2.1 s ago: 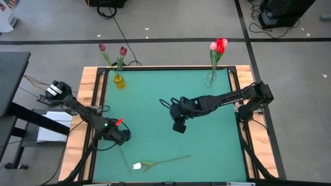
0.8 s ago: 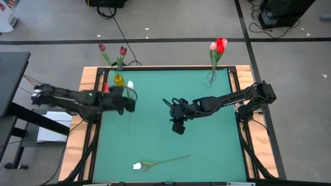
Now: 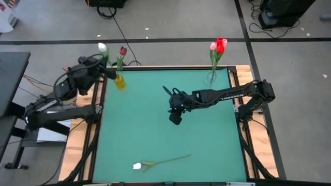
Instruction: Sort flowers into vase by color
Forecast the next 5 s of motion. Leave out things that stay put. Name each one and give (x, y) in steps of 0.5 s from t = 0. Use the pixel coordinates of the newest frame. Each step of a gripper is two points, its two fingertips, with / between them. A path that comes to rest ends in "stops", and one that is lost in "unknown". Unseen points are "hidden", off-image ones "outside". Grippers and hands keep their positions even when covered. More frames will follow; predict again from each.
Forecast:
white tulip: (109, 63) (108, 53) (113, 57) (115, 65) stops
white tulip: (158, 163) (158, 163) (158, 163) (158, 163) (158, 163) (158, 163) (158, 163) (158, 161) (157, 152) (152, 134) (144, 104)
robot's left gripper: (108, 56)/(108, 57) (107, 48)/(107, 48) (111, 50)/(112, 51) (109, 59)/(114, 60) (109, 81)/(116, 84) (130, 108)/(134, 111) (140, 125)/(141, 130) (136, 140)/(136, 146) (136, 141)/(136, 147) (139, 133)/(140, 138) (142, 106)/(144, 110)
robot's right gripper: (169, 112)/(171, 108) (169, 108)/(171, 104) (169, 105)/(171, 102) (169, 103)/(172, 100) (170, 105)/(172, 102) (167, 118)/(168, 114) (164, 152)/(164, 147) (169, 166)/(168, 161) (170, 158)/(169, 156) (165, 135)/(165, 135) (152, 116)/(152, 116)

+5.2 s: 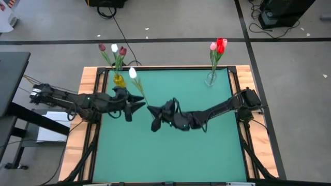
white tulip: (141, 91) (139, 85) (137, 79) (136, 78) (127, 78) (114, 70) (105, 61) (106, 60) (110, 65) (113, 70) (113, 72)
robot's left gripper: (144, 99)/(145, 103) (143, 85)/(145, 89) (143, 86)/(145, 90) (141, 77)/(143, 82) (136, 75)/(136, 75) (116, 64)/(117, 64) (105, 56)/(105, 56) (108, 55)/(109, 56) (113, 61)/(115, 61) (117, 79)/(123, 79) (131, 77)/(133, 80)
robot's right gripper: (148, 107)/(148, 107) (145, 101)/(145, 101) (147, 91)/(147, 91) (145, 93)/(145, 93) (147, 101)/(149, 98) (154, 109)/(156, 104) (155, 94)/(158, 91) (155, 91)/(158, 87) (156, 93)/(158, 90) (164, 91)/(166, 87) (189, 77)/(189, 76)

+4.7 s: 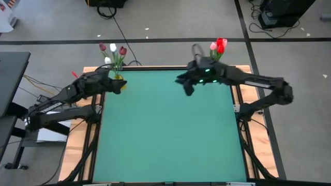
robot's left gripper: (123, 80)/(127, 81) (140, 80)/(140, 82) (149, 89)/(149, 89) (143, 97)/(143, 97) (137, 99)/(137, 99) (137, 99)/(137, 99) (135, 100)/(135, 100) (130, 102)/(130, 102) (130, 106)/(130, 106) stops
robot's right gripper: (174, 82)/(176, 79) (191, 78)/(191, 78) (200, 93)/(200, 93) (201, 98)/(201, 98) (207, 100)/(207, 100) (206, 105)/(206, 105) (207, 107)/(207, 107) (208, 108)/(208, 108) (207, 106)/(207, 106) stops

